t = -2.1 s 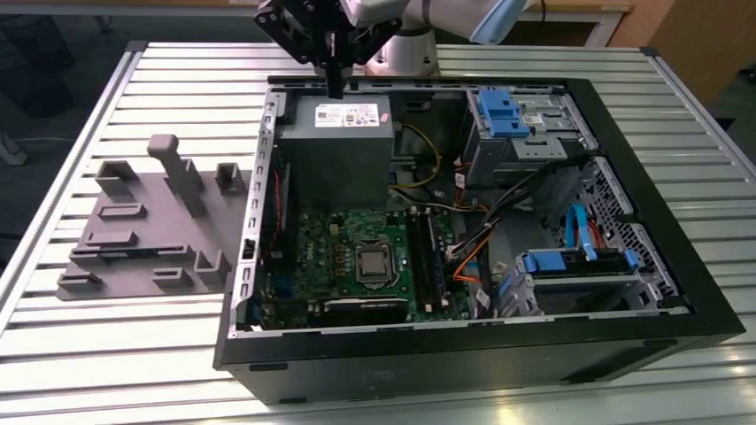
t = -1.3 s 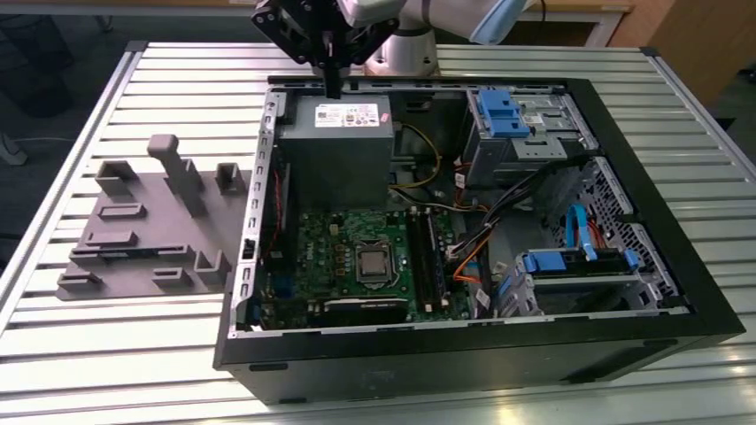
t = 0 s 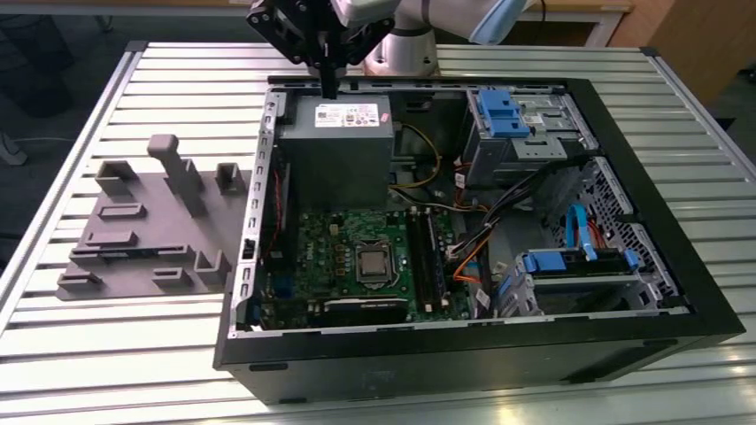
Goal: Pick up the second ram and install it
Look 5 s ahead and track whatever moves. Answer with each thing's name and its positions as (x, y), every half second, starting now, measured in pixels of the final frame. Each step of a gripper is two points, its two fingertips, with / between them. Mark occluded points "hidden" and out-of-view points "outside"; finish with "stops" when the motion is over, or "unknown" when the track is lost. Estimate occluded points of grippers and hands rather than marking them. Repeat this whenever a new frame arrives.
gripper: (333, 104)/(332, 104) (332, 104)/(331, 104) (330, 104)/(330, 104) (328, 104)/(327, 104) (325, 104)/(324, 104) (324, 105)/(323, 105) (322, 105)/(322, 105) (320, 105)/(319, 105) (315, 105)/(314, 105) (312, 105)/(311, 105) (308, 105)/(308, 105)

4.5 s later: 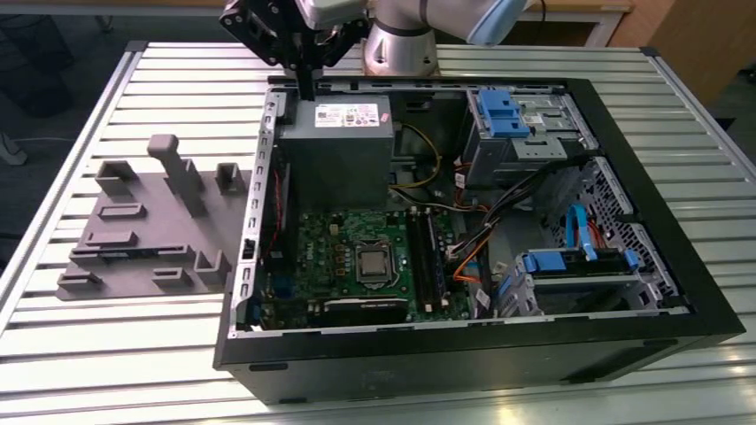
gripper: (312, 105)/(311, 105) (308, 105)/(308, 105) (305, 105)/(305, 105) (303, 106)/(302, 106) (300, 106)/(300, 106) (298, 106)/(298, 106) (296, 106)/(295, 106) (294, 107)/(293, 107) (291, 107)/(291, 107) stops

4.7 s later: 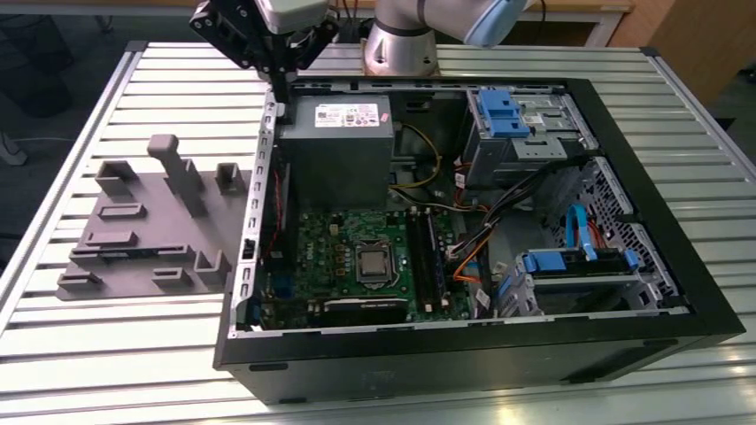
gripper: (288, 107)/(288, 107) (286, 107)/(285, 107) (284, 108)/(283, 108) (282, 108)/(281, 108) (280, 108)/(279, 108) (278, 108)/(277, 108) (276, 108)/(275, 108) (274, 108)/(273, 108) (270, 109)/(270, 109) stops

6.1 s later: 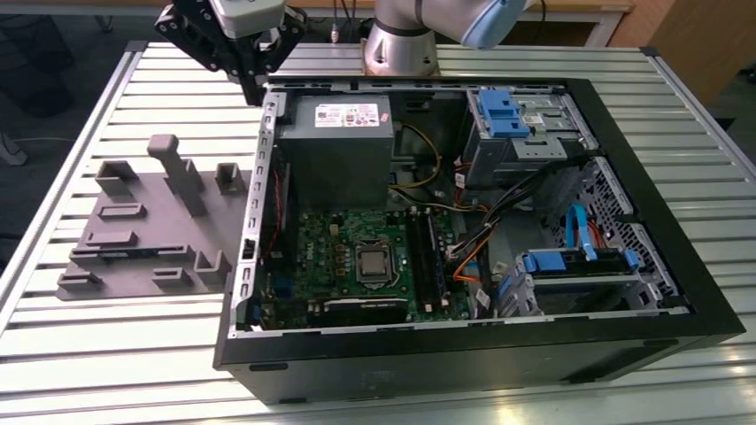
gripper: (261, 109)/(260, 109) (259, 110)/(258, 109) (257, 110)/(256, 110) (255, 110)/(255, 110) (253, 110)/(253, 110) (252, 110)/(251, 110) (250, 110)/(249, 110) (247, 110)/(246, 110) (244, 110)/(243, 110) (239, 111)/(238, 111) (233, 111)/(233, 111)

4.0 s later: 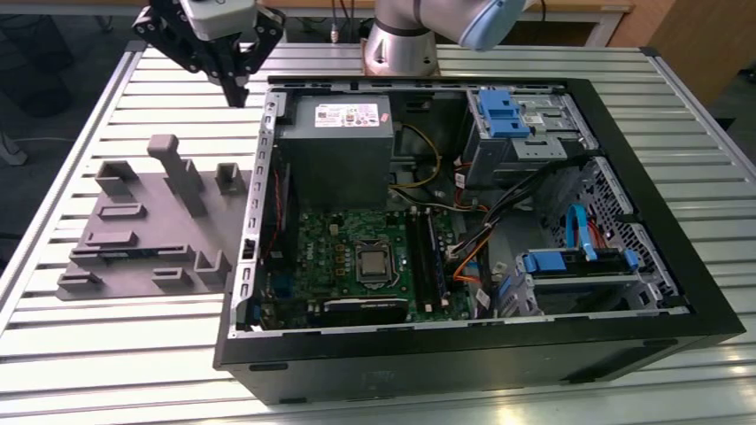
gripper: (244, 110)/(243, 110) (239, 111)/(238, 111) (233, 111)/(233, 111) (227, 111)/(227, 111) (222, 111)/(222, 111) (217, 111)/(216, 111) (211, 112)/(211, 112) (206, 112)/(206, 112) (200, 113)/(200, 113) (191, 117)/(190, 117) (179, 123)/(178, 123)

